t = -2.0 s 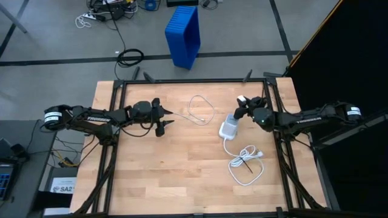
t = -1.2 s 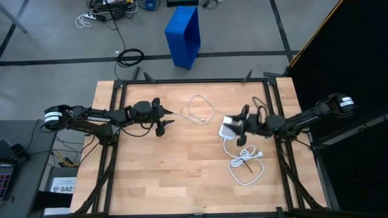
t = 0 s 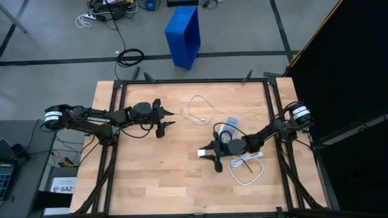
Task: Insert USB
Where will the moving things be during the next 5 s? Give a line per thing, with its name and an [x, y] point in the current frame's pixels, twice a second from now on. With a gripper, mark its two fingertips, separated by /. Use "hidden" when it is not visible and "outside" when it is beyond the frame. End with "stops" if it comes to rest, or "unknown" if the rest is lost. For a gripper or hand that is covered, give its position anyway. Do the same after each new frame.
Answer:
robot's left gripper: [175, 115]/[176, 121] [175, 115]/[176, 121] [175, 115]/[176, 121] [175, 115]/[176, 122] [179, 109]/[180, 114] [149, 102]/[149, 102] [146, 110]/[146, 110] [150, 111]/[150, 111] [149, 109]/[149, 109] [152, 113]/[152, 113] [153, 115]/[153, 115]
robot's right gripper: [199, 156]/[199, 152] [196, 155]/[196, 151] [195, 161]/[195, 154] [193, 162]/[191, 150] [210, 129]/[210, 121] [232, 109]/[232, 108] [242, 105]/[242, 105] [248, 98]/[248, 98] [250, 101]/[250, 101] [244, 107]/[244, 107] [244, 108]/[244, 108]

